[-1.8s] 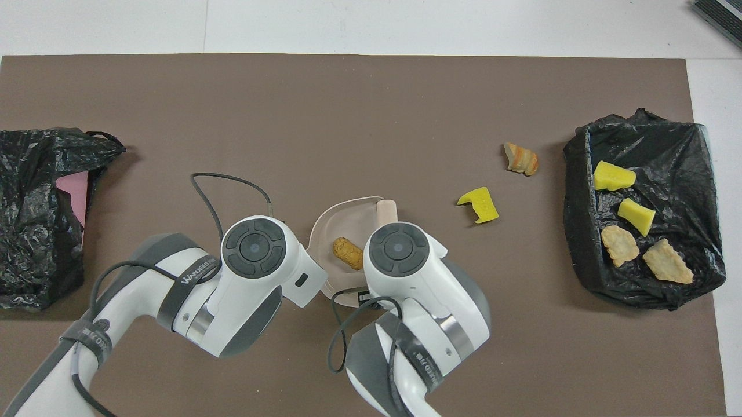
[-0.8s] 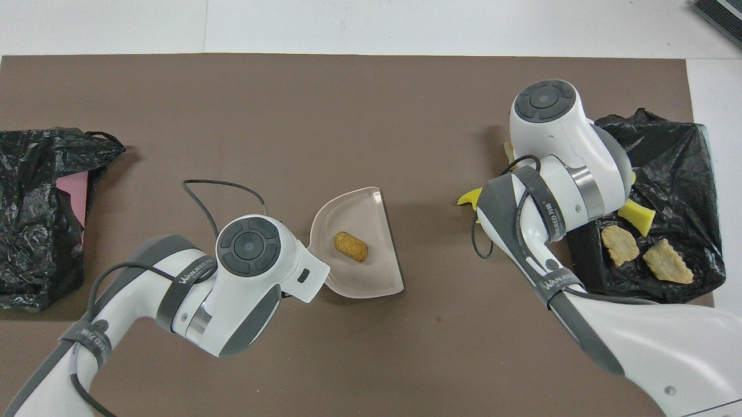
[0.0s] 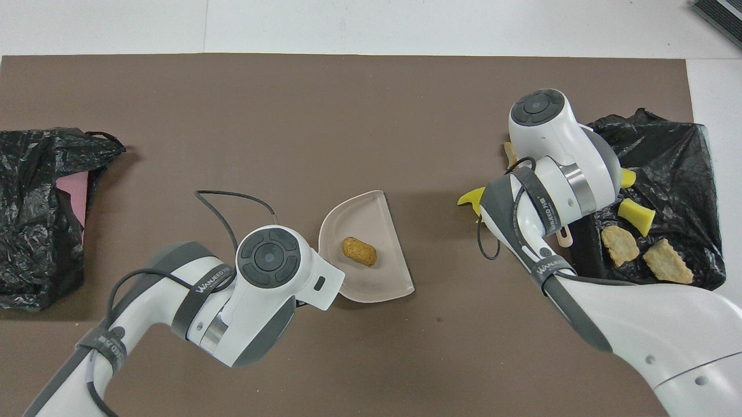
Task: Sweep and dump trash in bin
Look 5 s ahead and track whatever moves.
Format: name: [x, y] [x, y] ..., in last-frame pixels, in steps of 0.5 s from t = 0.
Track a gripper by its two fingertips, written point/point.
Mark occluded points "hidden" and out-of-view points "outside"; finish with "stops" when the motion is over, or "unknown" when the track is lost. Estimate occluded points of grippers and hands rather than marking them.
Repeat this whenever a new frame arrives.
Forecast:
beige dustpan: [350, 251] [354, 255] [354, 255] [354, 254] [330, 235] [293, 203] [227, 190] [153, 189] [68, 207] [11, 220] [1, 215]
beige hand brush: [550, 195] [499, 227] hidden [412, 239] [422, 245] hidden hidden [361, 364] stops
brown nugget: [359, 251] [361, 256] [361, 256] [358, 257] [337, 239] [300, 210] [236, 197] [164, 195] [76, 212] [12, 228] hidden
striped pastry piece: [521, 159] [475, 185] [394, 232] [381, 237] [361, 221] [327, 190] [264, 178] [193, 177] [105, 195] [43, 211] hidden
yellow sponge scrap: [478, 205] hidden [392, 259] [383, 271] [366, 258] [329, 228] [262, 221] [189, 224] [100, 245] [37, 262] hidden
robot's left gripper: [300, 275]/[296, 261] [302, 281]/[298, 267] [302, 282]/[298, 268] [302, 280]/[298, 267] [281, 260]/[278, 246] [238, 228]/[234, 214] [163, 209]/[161, 193] [93, 212]/[93, 196] outside outside outside
robot's right gripper: [561, 210]/[548, 213] [512, 249]/[500, 252] [439, 294]/[428, 298] [437, 286]/[424, 290] [445, 298]/[432, 302] [406, 346]/[393, 347] [371, 404]/[358, 406] outside outside [384, 378]/[347, 374] [453, 263]/[406, 255]

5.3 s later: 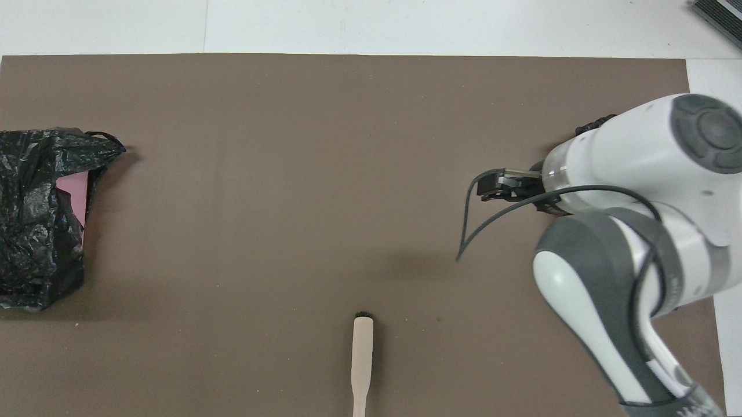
beige dustpan: hidden hidden hidden hidden hidden [53, 219] [138, 210] [205, 205] [280, 201] [339, 203] [377, 220]
robot's left gripper: outside outside outside outside outside outside [76, 266]/[60, 254] [177, 247]/[159, 242] [276, 247]/[258, 244] [344, 244]/[327, 243] [382, 258]/[368, 257]
robot's right gripper: [536, 204]/[485, 195] [682, 202]/[613, 194] [735, 227]/[658, 215] outside/[670, 220] outside/[670, 223] [739, 221]/[664, 217] [719, 206]/[647, 202] stops

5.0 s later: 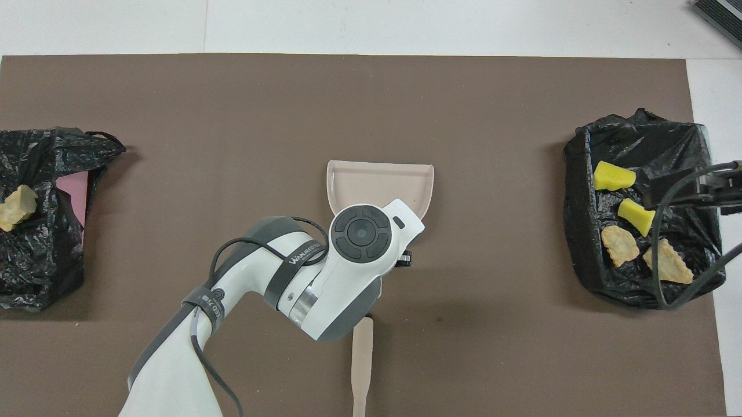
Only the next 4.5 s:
robot's left gripper: [383, 259]/[369, 258] [379, 254]/[340, 253] [310, 204]/[263, 214] [242, 167]/[196, 182] [197, 160]/[149, 168] [193, 158]/[143, 165] [155, 161]/[102, 163] [95, 173]/[35, 171] [80, 189]/[16, 187] [66, 196]/[1, 196]

